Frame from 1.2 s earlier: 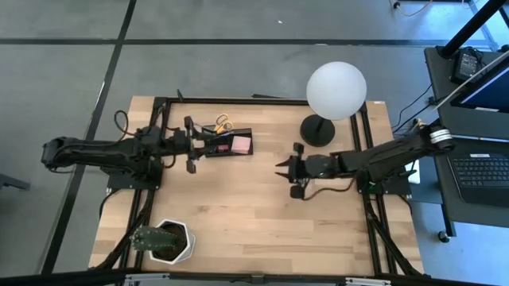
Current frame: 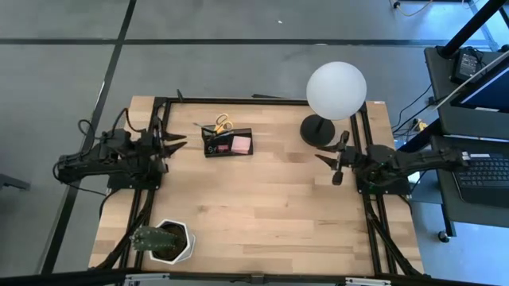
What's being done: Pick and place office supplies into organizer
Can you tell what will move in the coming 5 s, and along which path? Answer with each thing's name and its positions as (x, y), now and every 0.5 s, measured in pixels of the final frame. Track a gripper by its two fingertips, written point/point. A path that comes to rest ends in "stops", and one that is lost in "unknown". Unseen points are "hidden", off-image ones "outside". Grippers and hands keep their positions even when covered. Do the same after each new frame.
robot's left gripper: (187, 138)/(188, 142) (194, 136)/(195, 140) (198, 137)/(199, 141) stops

